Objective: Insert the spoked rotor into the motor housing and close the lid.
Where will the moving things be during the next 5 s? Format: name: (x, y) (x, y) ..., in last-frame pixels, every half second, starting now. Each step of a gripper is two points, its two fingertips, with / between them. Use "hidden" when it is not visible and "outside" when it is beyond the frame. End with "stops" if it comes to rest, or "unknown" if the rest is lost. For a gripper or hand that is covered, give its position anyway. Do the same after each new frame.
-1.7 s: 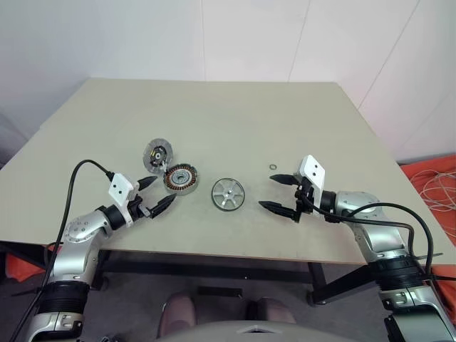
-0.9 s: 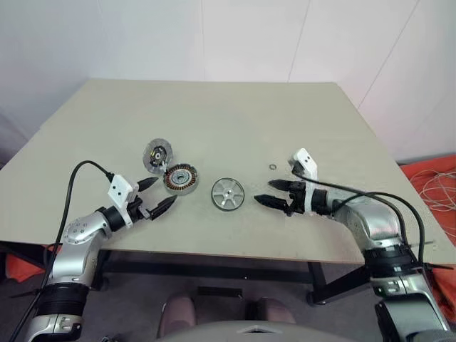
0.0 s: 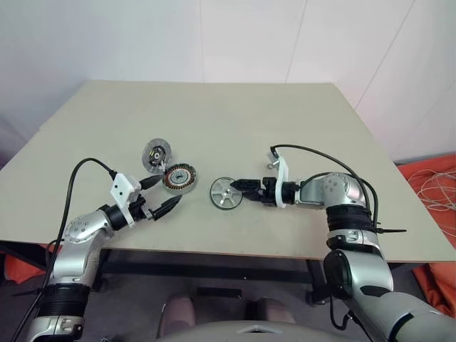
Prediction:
silver spoked rotor: (226, 194) (250, 188) (274, 182) (286, 188) (292, 192) (287, 192) (288, 191) (286, 191) (286, 191) (287, 191) (290, 192)
motor housing with copper coils: (180, 179) (182, 178) (184, 178) (188, 177) (191, 178) (186, 178) (186, 178) (185, 178) (185, 179) (186, 181) (196, 183)
round grey motor lid: (157, 156) (159, 155) (161, 154) (165, 154) (169, 153) (164, 155) (164, 155) (163, 155) (163, 155) (164, 156) (175, 155)
small metal washer: (271, 166) (273, 166) (275, 167) (279, 168) (283, 169) (278, 168) (279, 168) (278, 168) (278, 168) (278, 168) (282, 169)
left gripper: (164, 175)/(182, 195) (165, 176)/(183, 196) (166, 177)/(184, 197) (165, 175)/(183, 195) (163, 174)/(182, 192) (161, 172)/(180, 190) (174, 181)/(187, 201) (183, 182)/(186, 206) (181, 183)/(177, 204) (181, 183)/(178, 195) (191, 184)/(188, 195)
right gripper: (230, 185)/(241, 194) (255, 183)/(262, 190) (280, 182)/(283, 187) (297, 189)/(305, 195) (307, 187)/(318, 199) (282, 155)/(272, 180) (261, 170)/(256, 200) (264, 181)/(260, 213) (267, 178)/(262, 210) (272, 178)/(264, 207) (274, 179)/(265, 208)

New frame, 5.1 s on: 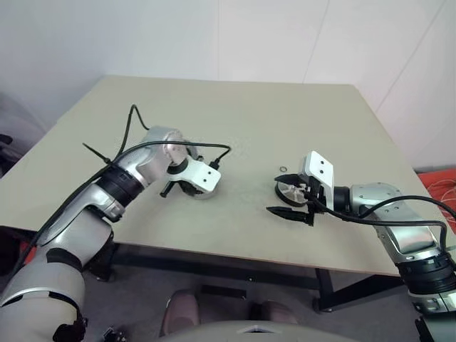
silver spoked rotor: (292, 192) (292, 192) (292, 192) (292, 192) (291, 192) (288, 191) (284, 190) (280, 189) (277, 188) (276, 189) (276, 193)
motor housing with copper coils: (202, 183) (222, 187) (220, 198) (221, 206) (222, 209) (219, 208) (216, 207) stops
round grey motor lid: (183, 155) (209, 155) (212, 163) (216, 170) (216, 172) (213, 172) (209, 172) (207, 172) stops
small metal washer: (284, 169) (284, 169) (284, 169) (284, 169) (283, 169) (281, 168) hidden (274, 166) (274, 163) stops
left gripper: (197, 185)/(194, 195) (214, 187)/(209, 196) (215, 194)/(207, 203) (219, 197)/(199, 209) (221, 195)/(193, 218) (209, 192)/(200, 222) (172, 182)/(179, 201) (156, 174)/(171, 189) (156, 168)/(172, 183) stops
right gripper: (274, 179)/(266, 208) (284, 183)/(276, 212) (284, 183)/(275, 211) (283, 182)/(275, 211) (287, 179)/(278, 206) (292, 173)/(284, 195) (271, 169)/(276, 181) (263, 169)/(273, 175) (271, 168)/(277, 171) (271, 169)/(277, 171) (266, 170)/(274, 173)

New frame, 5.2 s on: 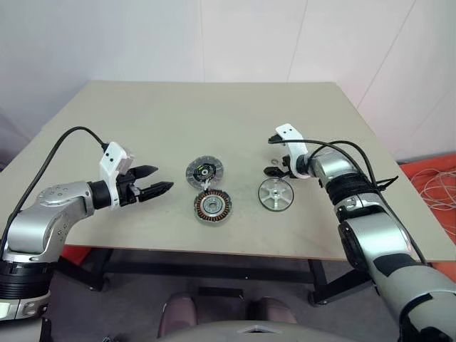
small metal washer: (274, 162) (275, 162) hidden hidden hidden hidden (213, 205) stops
left gripper: (158, 168)/(174, 183) (159, 168)/(174, 183) (159, 168)/(174, 183) (156, 174)/(170, 192) (154, 181)/(166, 200) (153, 189)/(163, 210) (151, 191)/(161, 214) (151, 188)/(161, 211) stops
right gripper: (264, 170)/(273, 175) (262, 167)/(273, 171) (264, 164)/(271, 167) (257, 172)/(262, 175) (250, 180)/(253, 183) (230, 193)/(232, 196) (215, 200)/(217, 202) (210, 203)/(213, 205) stops

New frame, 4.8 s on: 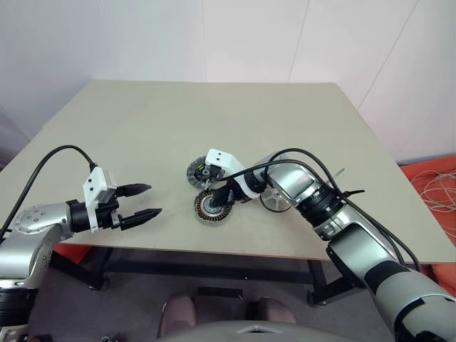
right gripper: (209, 204)/(212, 206) (209, 204)/(213, 207) (211, 201)/(214, 204) (212, 199)/(215, 201) (209, 200)/(213, 203) (210, 202)/(213, 204) (210, 199)/(213, 201) (210, 201)/(213, 203) (232, 200)/(237, 204) (270, 194)/(279, 200) (292, 190)/(303, 199)

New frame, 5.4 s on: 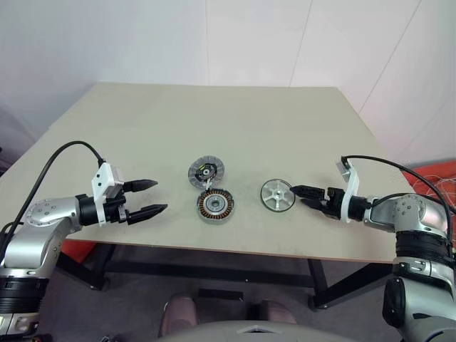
silver spoked rotor: (278, 195) (277, 195) (271, 191) (251, 185) (223, 185) (212, 195) (211, 197) (213, 201) (217, 203) (224, 205) (227, 207)
motor housing with copper coils: (215, 206) (216, 207) (217, 207) (216, 207) (216, 208) (215, 208) (215, 208) (215, 208) (218, 208) (224, 209) (227, 209)
right gripper: (289, 189)/(301, 200) (282, 190)/(291, 200) (278, 191)/(284, 198) (258, 185)/(265, 192) (230, 184)/(238, 191) (218, 192)/(226, 199) (217, 194)/(225, 201) (216, 193)/(227, 205) (220, 189)/(232, 206) (238, 194)/(245, 201) (238, 192)/(241, 194)

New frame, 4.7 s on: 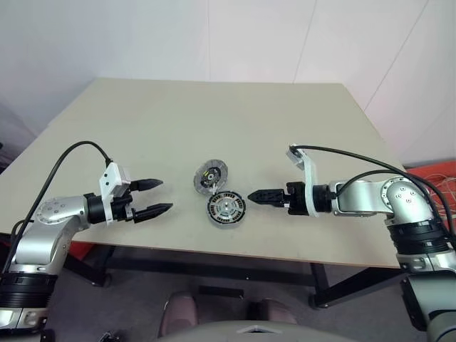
silver spoked rotor: (227, 207) (227, 207) (227, 207) (224, 207) (222, 207) (221, 207) (220, 207) (221, 200) (222, 192) (231, 180) (247, 183)
motor housing with copper coils: (227, 209) (227, 209) (227, 209) (224, 209) (222, 209) (221, 209) (220, 209) (220, 203) (220, 195) (230, 183) (245, 186)
round grey motor lid: (211, 177) (211, 177) (212, 177) (209, 177) (207, 178) (205, 178) (205, 177) (218, 168) (223, 161) (241, 152) (259, 160)
left gripper: (163, 182)/(173, 204) (165, 181)/(175, 204) (167, 180)/(177, 203) (167, 179)/(178, 201) (169, 180)/(180, 202) (170, 181)/(181, 204) (171, 182)/(182, 204) (171, 180)/(183, 202) (172, 177)/(184, 198) (176, 174)/(186, 196) (177, 174)/(188, 195)
right gripper: (247, 197)/(251, 199) (232, 188)/(234, 191) (219, 197)/(222, 200) (229, 194)/(231, 197) (234, 194)/(240, 201) (234, 195)/(247, 210) (235, 199)/(249, 214) (236, 201)/(243, 208) (233, 194)/(239, 201) (237, 181)/(243, 190) (249, 183)/(256, 192)

